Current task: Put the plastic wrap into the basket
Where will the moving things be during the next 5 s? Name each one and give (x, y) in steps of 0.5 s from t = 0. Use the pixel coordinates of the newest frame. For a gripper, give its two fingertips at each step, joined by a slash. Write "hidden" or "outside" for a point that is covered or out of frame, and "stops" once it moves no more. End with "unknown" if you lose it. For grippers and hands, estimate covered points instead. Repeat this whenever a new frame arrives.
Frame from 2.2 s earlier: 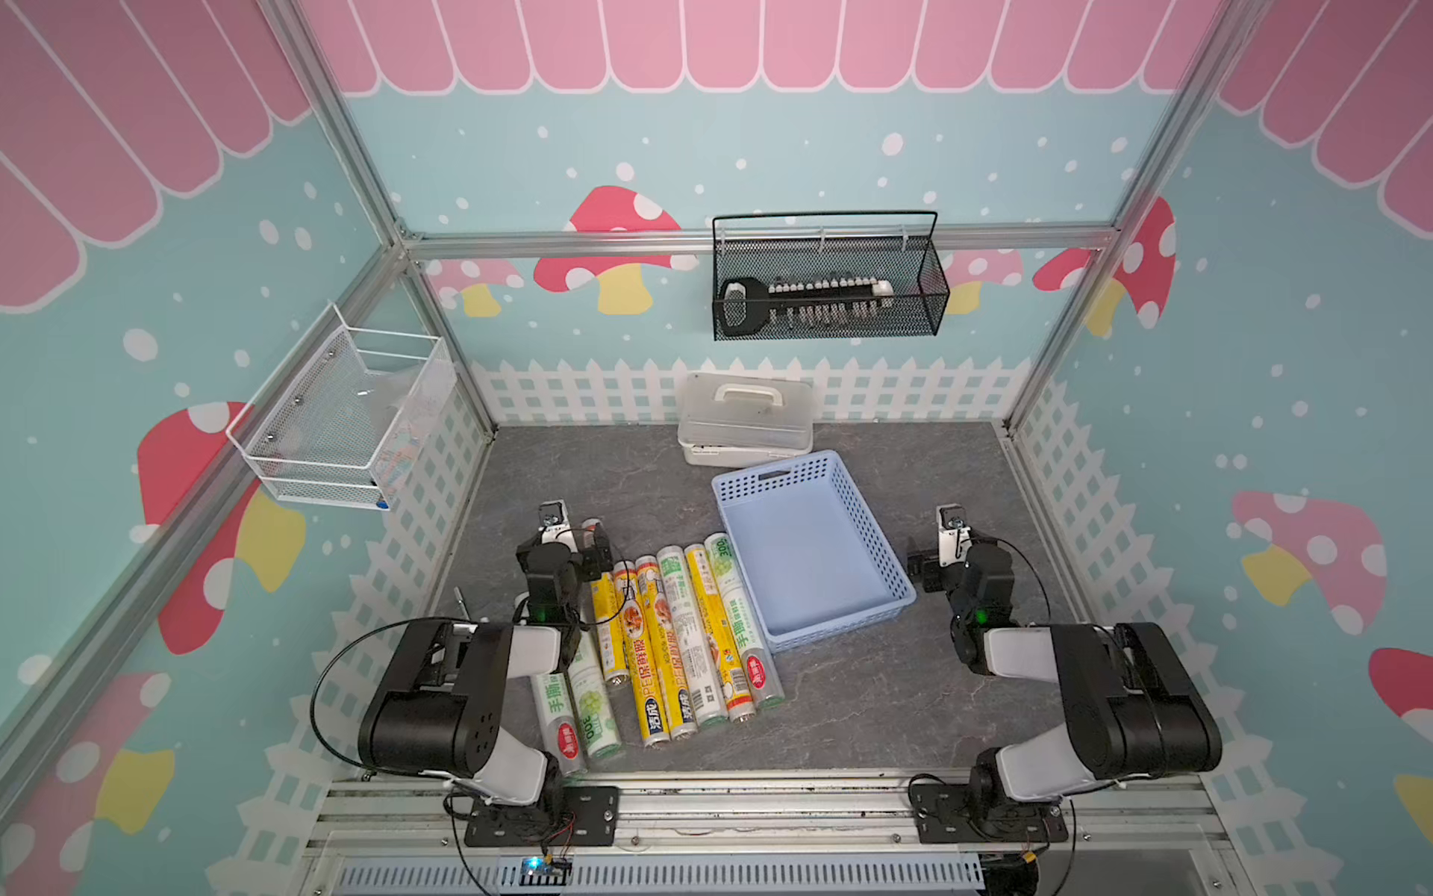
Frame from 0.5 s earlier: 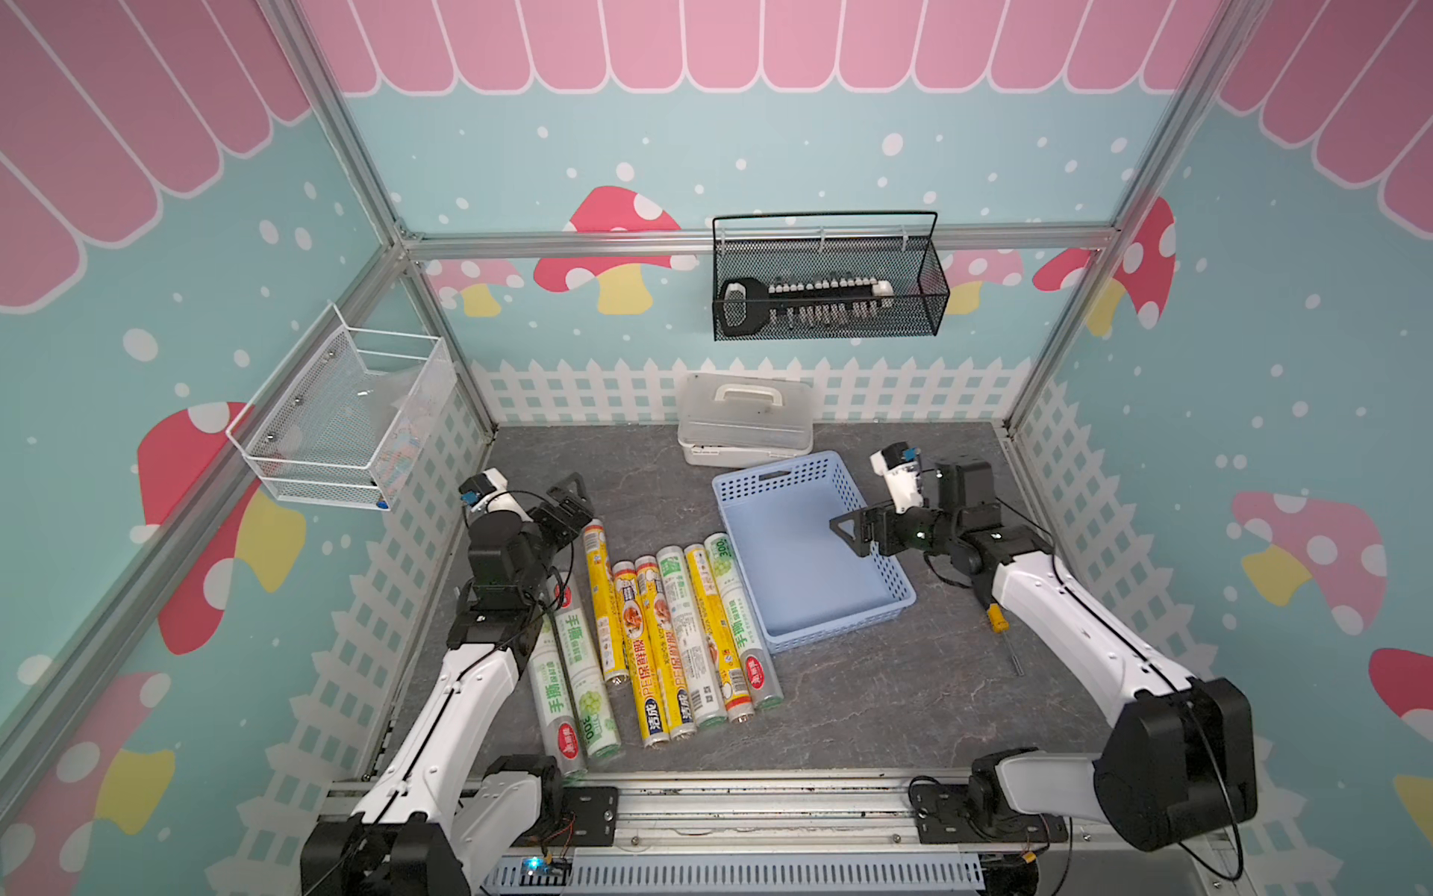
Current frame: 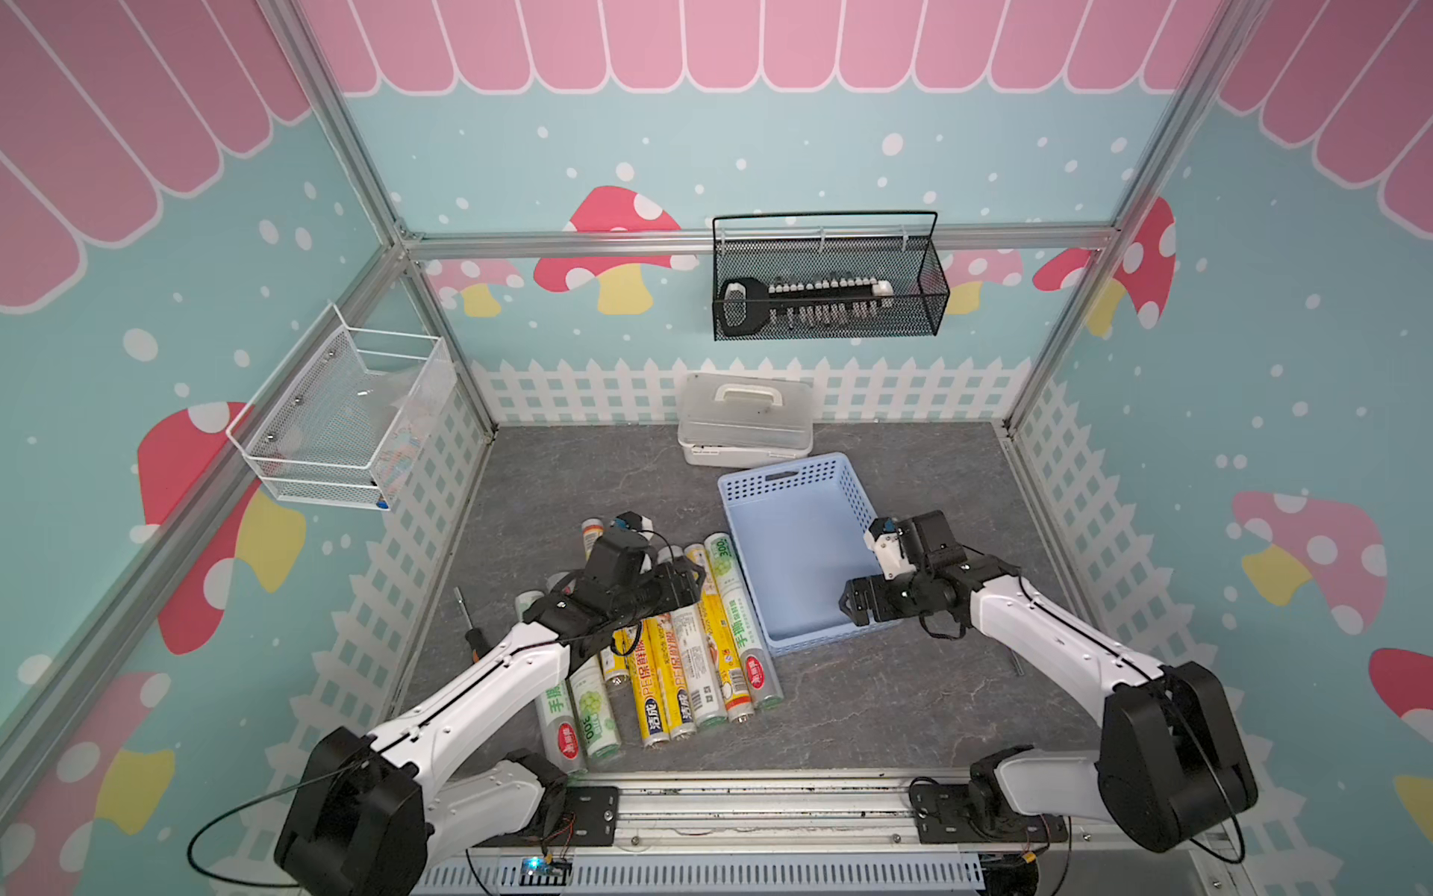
blue plastic basket: (815, 549) (862, 587) stops
green and white plastic wrap roll: (743, 620) (743, 620) (744, 620) (748, 620) (751, 611) (784, 587) (856, 562) (878, 578) (887, 589) (900, 591) (900, 591)
robot's left gripper: (663, 587)/(703, 575) (723, 595)/(758, 590) (726, 601)/(761, 593) (736, 611)/(768, 604) (743, 609)/(768, 604) (760, 561)/(785, 553) (851, 553)/(877, 546) (872, 572)/(896, 565) (879, 582)/(902, 574) (878, 590)/(905, 576) (888, 596)/(911, 579)
robot's right gripper: (842, 605)/(892, 596) (888, 633)/(947, 638) (881, 588)/(941, 586) (880, 587)/(938, 583) (878, 587)/(936, 583) (836, 583)/(881, 573) (899, 552)/(951, 557) (920, 565)/(964, 586) (906, 560)/(941, 582) (900, 565)/(927, 593) (903, 570)/(929, 602)

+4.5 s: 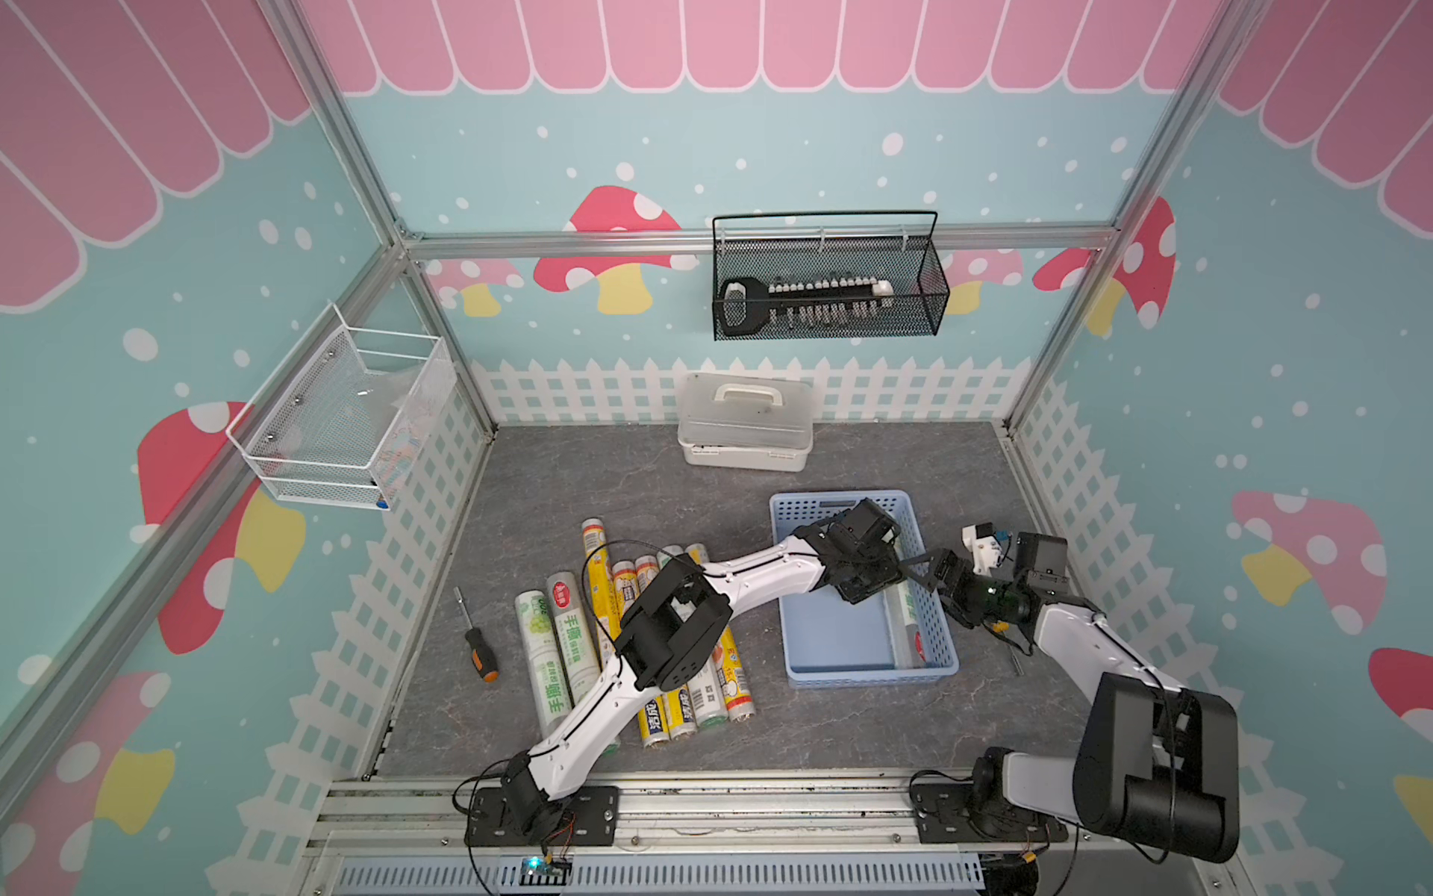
white plastic wrap roll: (690, 636) (690, 636) (690, 636) (690, 636) (690, 636) (690, 636) (691, 636) (693, 636) (708, 627) (761, 595) (813, 562)
robot's left gripper: (878, 590)/(905, 576) (888, 596)/(911, 579) (869, 560)/(896, 543) (749, 532)/(776, 521) (662, 587)/(690, 574) (667, 615)/(695, 604) (674, 618)/(702, 608) (678, 624)/(706, 616) (682, 613)/(707, 606) (715, 564)/(740, 556) (802, 528)/(826, 520)
robot's right gripper: (900, 565)/(927, 593) (903, 570)/(929, 602) (920, 560)/(958, 586) (856, 552)/(895, 553) (758, 599)/(801, 576) (752, 609)/(796, 584) (745, 610)/(789, 586) (746, 606)/(791, 584) (764, 589)/(814, 567) (778, 574)/(829, 555) (831, 554)/(879, 550)

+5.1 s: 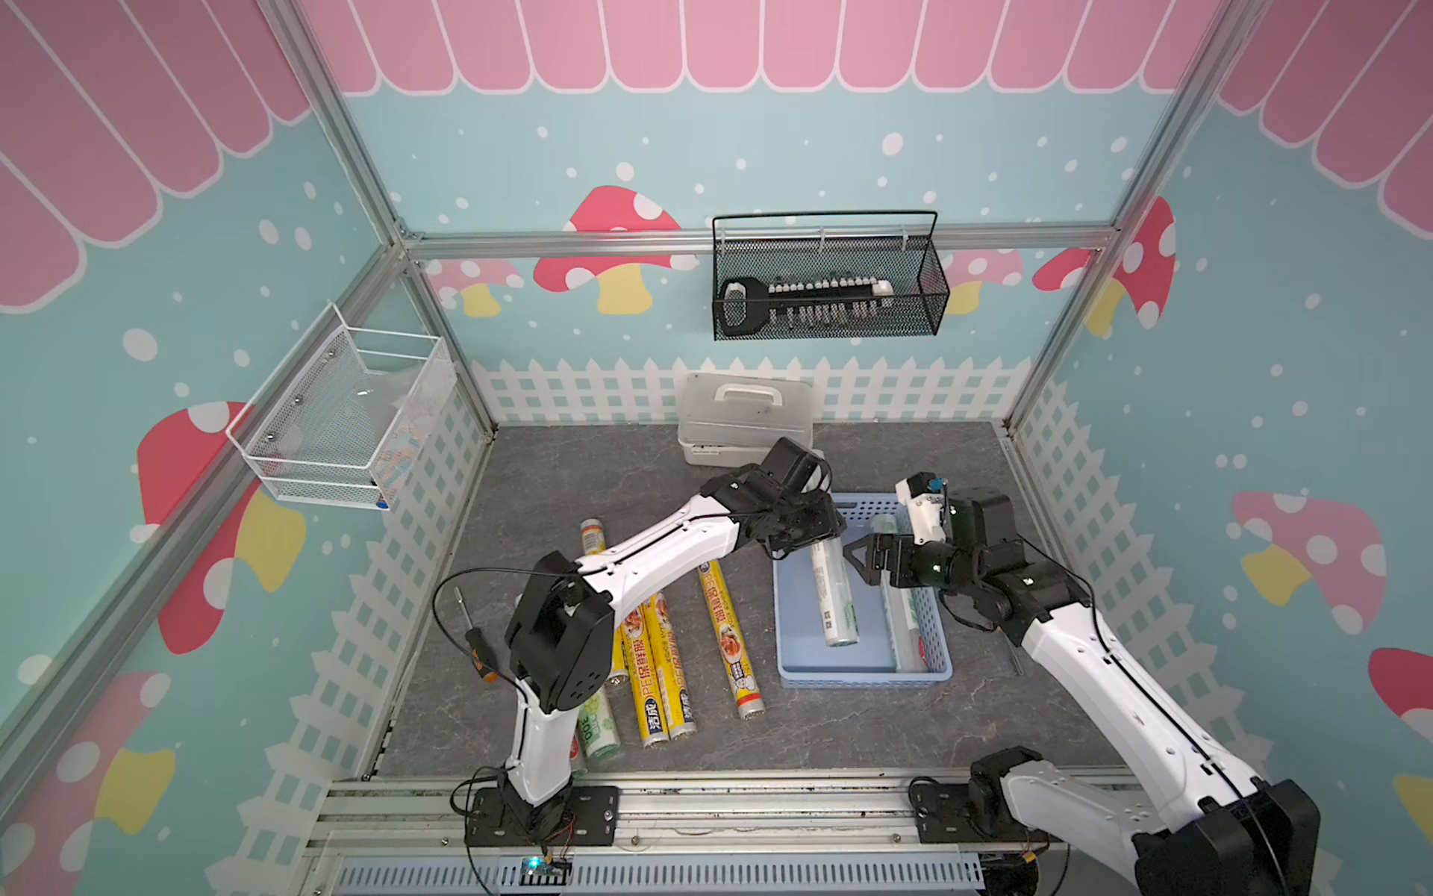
white plastic wrap roll: (824, 556) (850, 578) (854, 589) (855, 591) (870, 591) stops
robot's left gripper: (819, 535)/(843, 527) (846, 558)/(869, 551) (843, 573)/(866, 565) (849, 578)/(871, 571) (847, 580)/(873, 572) (854, 572)/(881, 564) (750, 534)/(802, 526) (662, 593)/(709, 574) (699, 604)/(735, 590) (708, 617)/(735, 609) (712, 615)/(731, 610)
robot's right gripper: (846, 550)/(893, 550) (873, 571)/(921, 575) (895, 584)/(951, 587) (900, 588)/(958, 591) (896, 589)/(954, 593) (893, 587)/(949, 589) (844, 561)/(887, 556) (763, 586)/(807, 562) (750, 597)/(795, 572) (769, 590)/(820, 570) (777, 587)/(830, 569)

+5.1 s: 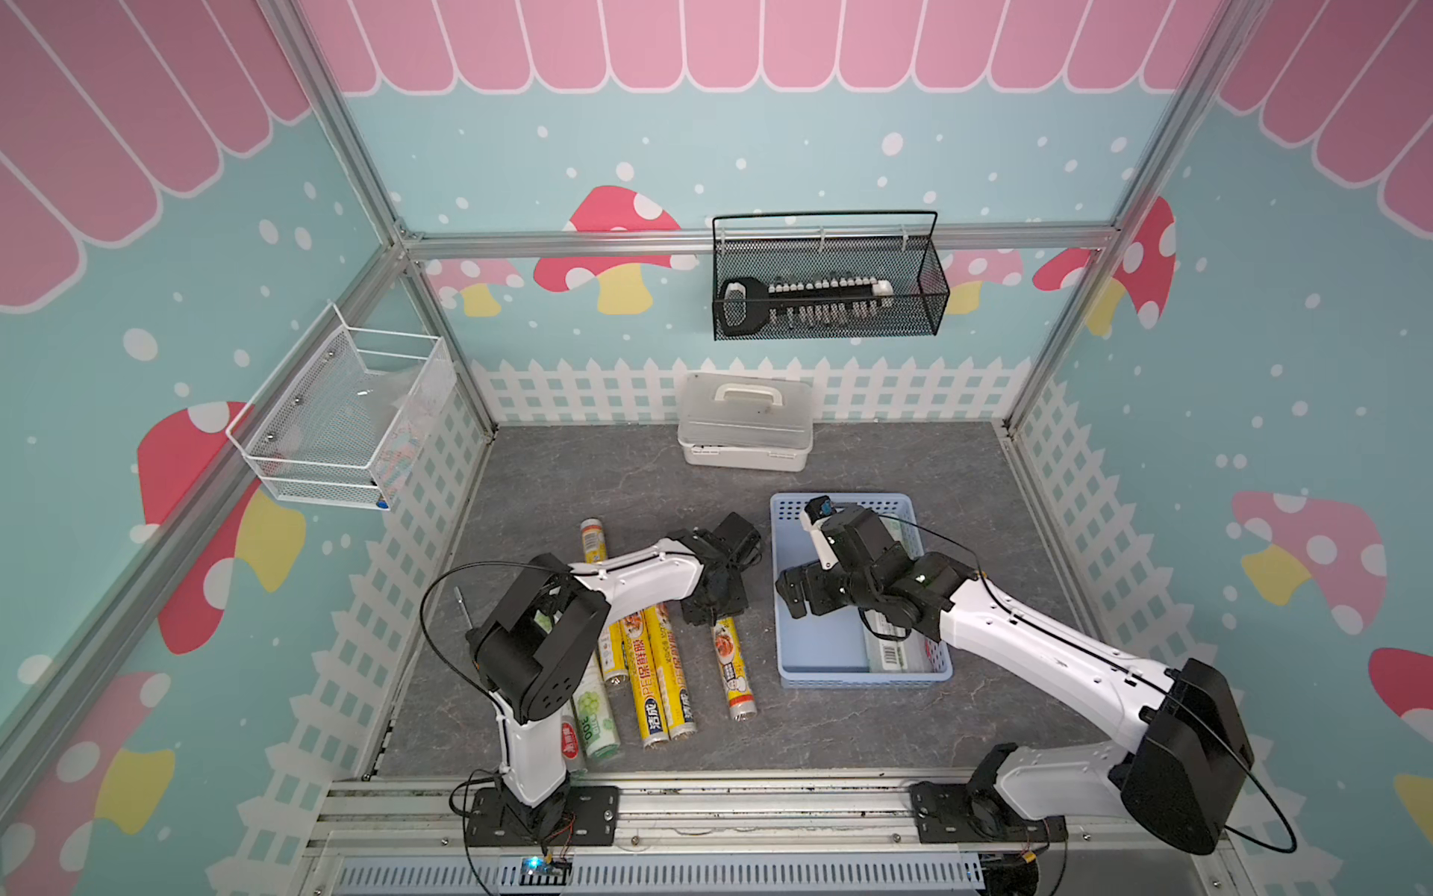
yellow and red plastic wrap roll: (723, 629) (764, 558) (818, 565) (837, 579) (842, 594) stops
robot's left gripper: (712, 614)/(731, 609) (752, 532)/(771, 525) (821, 532)/(840, 526) (832, 556)/(850, 550) (834, 571)/(852, 566) (836, 576)/(854, 571) (837, 581)/(857, 576) (834, 587)/(858, 580) (824, 561)/(851, 556) (728, 530)/(753, 524) (577, 603)/(600, 585)
robot's right gripper: (779, 585)/(832, 567) (815, 562)/(868, 551) (852, 565)/(903, 564) (859, 579)/(910, 581) (868, 584)/(921, 587) (866, 585)/(919, 588) (866, 590)/(919, 593) (866, 590)/(919, 593) (867, 584)/(918, 585) (802, 560)/(844, 549) (707, 600)/(746, 571)

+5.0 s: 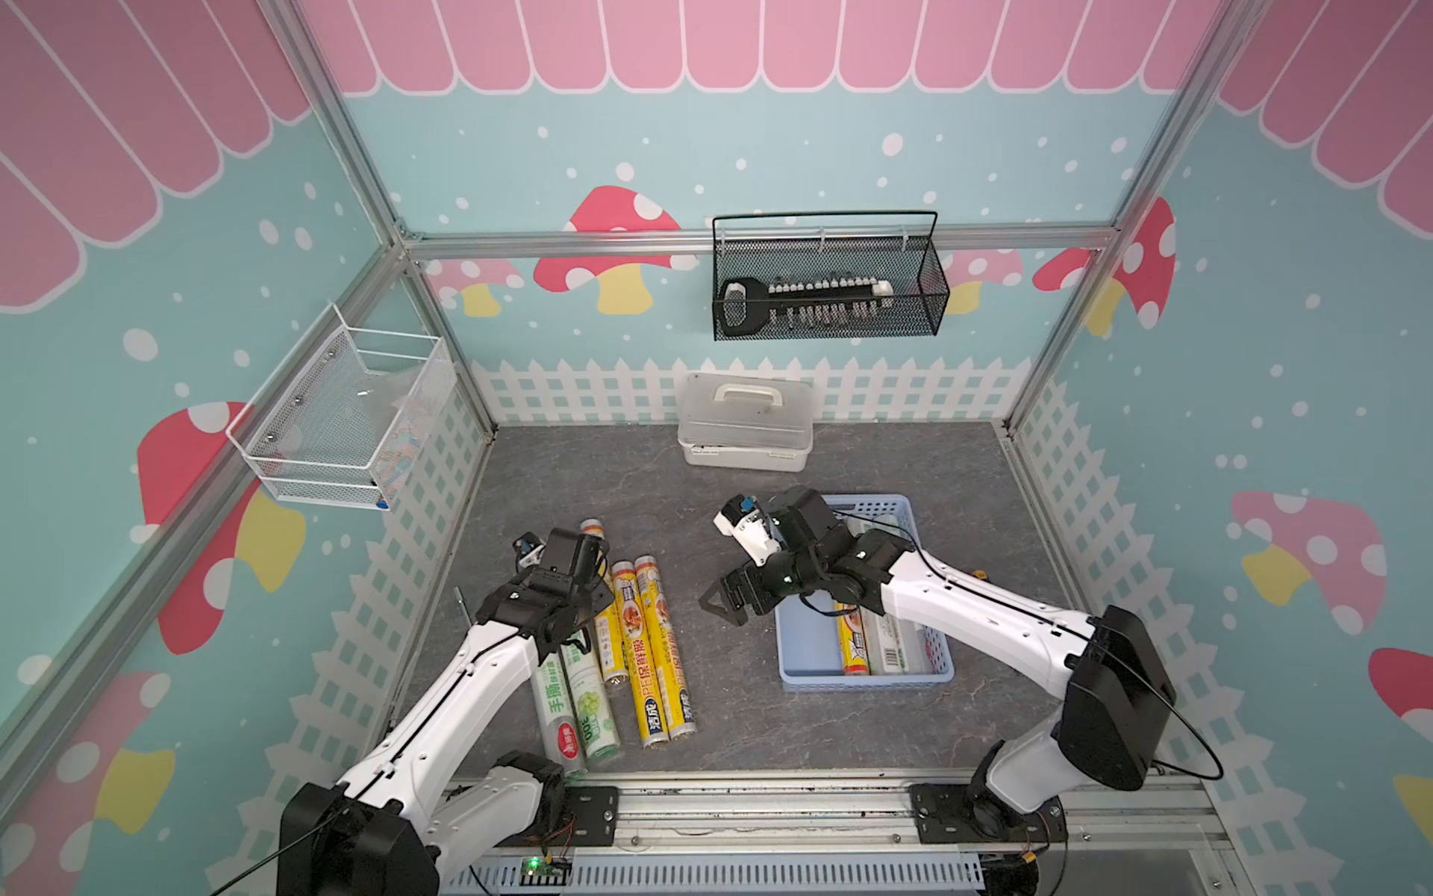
green and white plastic wrap roll: (549, 681) (549, 681) (549, 681) (559, 677) (582, 657) (607, 632) (631, 607) (741, 576) (811, 568) (820, 585) (820, 592)
green and white plastic wrap roll: (582, 665) (582, 665) (582, 665) (593, 658) (612, 647) (633, 636) (654, 625) stops
slim yellow plastic wrap roll: (605, 600) (605, 600) (605, 600) (610, 599) (625, 593) (643, 587) (660, 580) stops
yellow plastic wrap roll: (638, 652) (638, 652) (638, 652) (649, 648) (671, 641) (695, 633) (719, 625) stops
yellow plastic wrap roll: (663, 645) (663, 645) (663, 645) (675, 642) (696, 634) (719, 626) (741, 618) stops
robot's left gripper: (573, 606)/(596, 588) (551, 647)/(573, 626) (526, 673)/(548, 648) (540, 672)/(564, 646) (561, 668)/(587, 642) (577, 658)/(600, 641) (619, 589)/(644, 576) (741, 540)/(766, 533) (814, 557)/(838, 551) (812, 571)/(836, 564) (810, 587)/(834, 581)
robot's right gripper: (702, 602)/(741, 573) (638, 646)/(674, 608) (615, 661)/(647, 624) (609, 667)/(641, 630) (630, 648)/(667, 613) (656, 621)/(697, 587) (704, 587)/(750, 558) (789, 564)/(841, 552) (840, 567)/(894, 566) (852, 576)/(906, 578) (854, 579)/(907, 582)

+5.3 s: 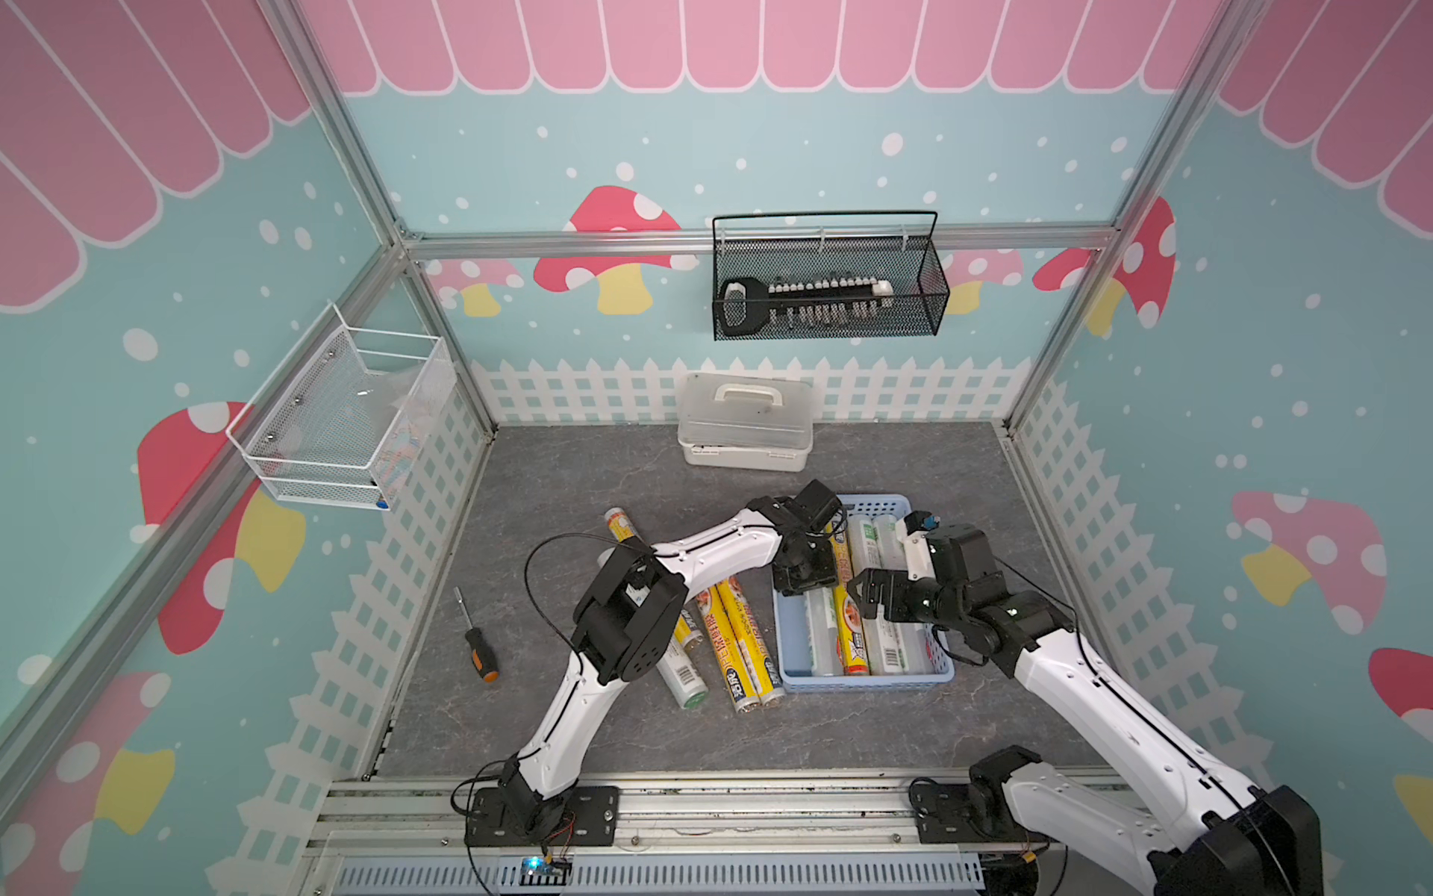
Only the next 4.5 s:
green and white plastic wrap roll: (652, 627) (652, 627) (652, 627) (652, 627) (652, 627) (652, 627) (647, 630) (642, 634) (637, 638) (678, 589)
robot's left gripper: (810, 591)/(834, 585) (807, 590)/(836, 584) (803, 573)/(832, 568) (757, 535)/(789, 529) (624, 588)/(651, 568) (623, 619)/(652, 597) (627, 628)/(656, 607) (625, 634)/(652, 616) (624, 635)/(646, 622) (648, 588)/(673, 576)
robot's right gripper: (850, 586)/(901, 588) (844, 590)/(894, 592) (849, 584)/(899, 585) (823, 560)/(867, 556) (726, 578)/(768, 553) (692, 603)/(734, 574) (694, 607)/(736, 578) (694, 607)/(736, 578) (695, 606)/(737, 577) (721, 587)/(769, 557)

